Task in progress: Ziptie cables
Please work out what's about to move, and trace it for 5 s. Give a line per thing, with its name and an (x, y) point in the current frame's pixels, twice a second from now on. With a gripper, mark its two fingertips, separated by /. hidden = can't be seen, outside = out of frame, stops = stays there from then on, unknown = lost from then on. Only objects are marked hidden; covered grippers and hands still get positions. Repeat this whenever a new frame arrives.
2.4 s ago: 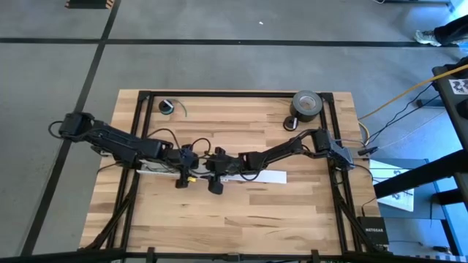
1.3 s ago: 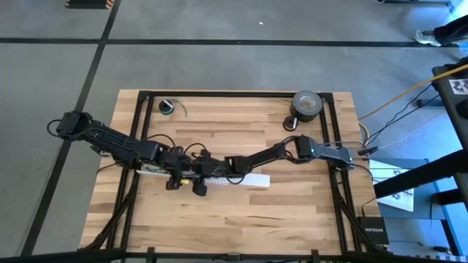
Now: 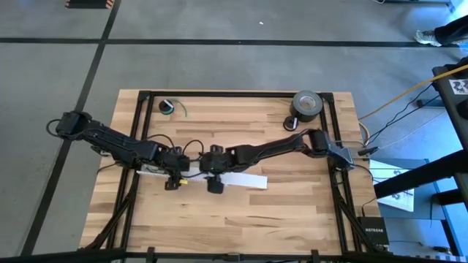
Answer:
white cable duct cover: (220, 178) (221, 175) (230, 177) (241, 179) (244, 180) stops
white slotted cable duct base: (184, 175) (184, 175) (193, 176) (203, 176) (206, 176) stops
robot's left gripper: (183, 170)/(182, 180) (185, 170)/(184, 180) (191, 172)/(190, 182) (208, 172)/(207, 182) (208, 171)/(205, 183) (196, 167)/(193, 180) (195, 169)/(192, 182) stops
robot's right gripper: (203, 177)/(204, 165) (226, 176)/(226, 167) (247, 170)/(248, 160) (241, 176)/(242, 167) (239, 174)/(240, 165) (229, 174)/(230, 165) (212, 183)/(213, 170) (212, 183)/(213, 172) (214, 187)/(216, 174) stops

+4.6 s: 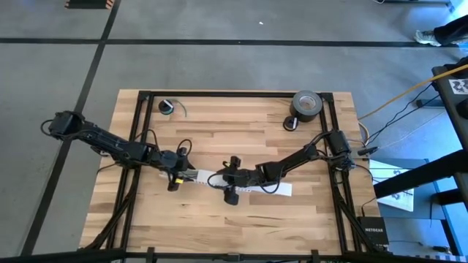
white cable duct cover: (245, 183) (245, 180) (245, 181) (241, 182) (237, 182) stops
robot's left gripper: (195, 171)/(193, 181) (195, 171)/(193, 181) (195, 172)/(193, 181) (194, 172)/(192, 181) (193, 173)/(191, 182) (190, 173)/(188, 183) (187, 173)/(185, 182) (189, 169)/(186, 182) (178, 170)/(177, 182) (182, 172)/(180, 185) (185, 175)/(184, 183)

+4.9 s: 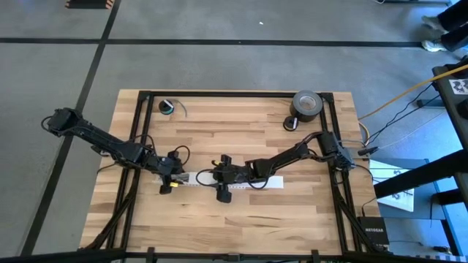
white cable duct cover: (236, 180) (230, 181) (227, 181) (230, 179) (242, 174) (242, 175) (243, 176) (247, 178) stops
white slotted cable duct base: (200, 180) (198, 181) (197, 181) (200, 180) (213, 178) (212, 178) (213, 178) stops
robot's left gripper: (185, 174)/(184, 183) (185, 175)/(183, 184) (184, 176)/(182, 186) (188, 175)/(186, 188) (198, 173)/(196, 185) (188, 172)/(187, 185) (191, 174)/(190, 186) (196, 176)/(195, 187) stops

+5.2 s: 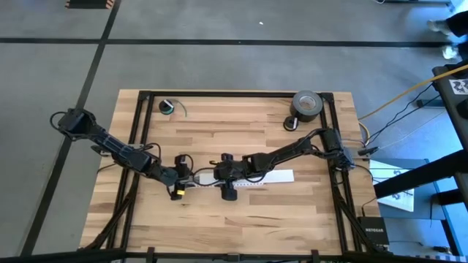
robot's left gripper: (195, 177)/(195, 185) (195, 177)/(194, 186) (195, 177)/(194, 186) (196, 177)/(195, 187) (191, 173)/(190, 186) (185, 175)/(184, 189) (187, 174)/(186, 186) stops
robot's right gripper: (215, 186)/(214, 176) (211, 187)/(211, 177) (206, 187)/(206, 177) (204, 188)/(204, 176) (214, 184)/(214, 170) (215, 184)/(215, 170) (214, 185)/(215, 171) (214, 188)/(214, 176) (216, 184)/(216, 172) (214, 182)/(214, 175) (217, 187)/(217, 171)

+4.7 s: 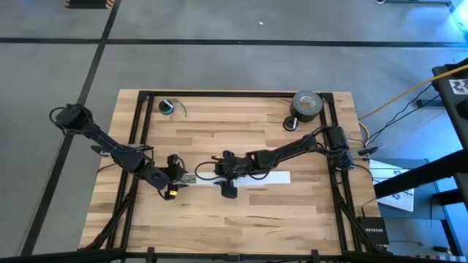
white cable duct cover: (244, 178) (244, 177) (244, 178) (240, 178) (235, 178) (228, 179) (221, 180) (226, 180) (234, 179) stops
white slotted cable duct base: (218, 179) (218, 179) (218, 179) (217, 180) (216, 180) (214, 180) (214, 181) (218, 180) (226, 180) stops
robot's left gripper: (189, 174)/(188, 185) (189, 174)/(188, 185) (189, 174)/(188, 185) (189, 175)/(188, 185) (189, 175)/(188, 185) (189, 175)/(188, 186) (189, 176)/(188, 186) (191, 171)/(191, 184) (203, 174)/(201, 188) (182, 167)/(180, 181) (184, 169)/(183, 182)
robot's right gripper: (214, 184)/(214, 174) (215, 185)/(216, 169) (214, 187)/(214, 173) (211, 185)/(211, 175) (203, 185)/(204, 175) (197, 186)/(198, 176) (188, 188)/(189, 178) (197, 188)/(198, 173) (216, 184)/(217, 170) (212, 184)/(213, 170) (211, 183)/(213, 170)

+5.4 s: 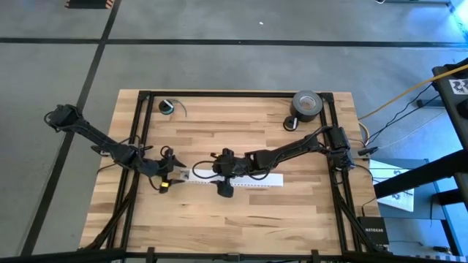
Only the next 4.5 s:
white cable duct cover: (236, 178) (236, 178) (236, 178) (237, 178) (237, 178) (234, 179) (230, 180) (228, 180) (222, 179) (223, 178)
robot's left gripper: (186, 168)/(185, 182) (187, 169)/(185, 182) (190, 170)/(188, 183) (190, 173)/(188, 182) (190, 173)/(188, 182) (189, 173)/(188, 183) (189, 175)/(187, 184) (189, 175)/(186, 185) (191, 173)/(188, 187) (175, 170)/(176, 184)
robot's right gripper: (211, 182)/(213, 168) (211, 180)/(213, 167) (210, 179)/(213, 166) (210, 183)/(212, 169) (209, 185)/(210, 172) (206, 181)/(207, 172) (201, 181)/(203, 172) (199, 181)/(201, 172) (190, 181)/(192, 172) (196, 185)/(197, 175)

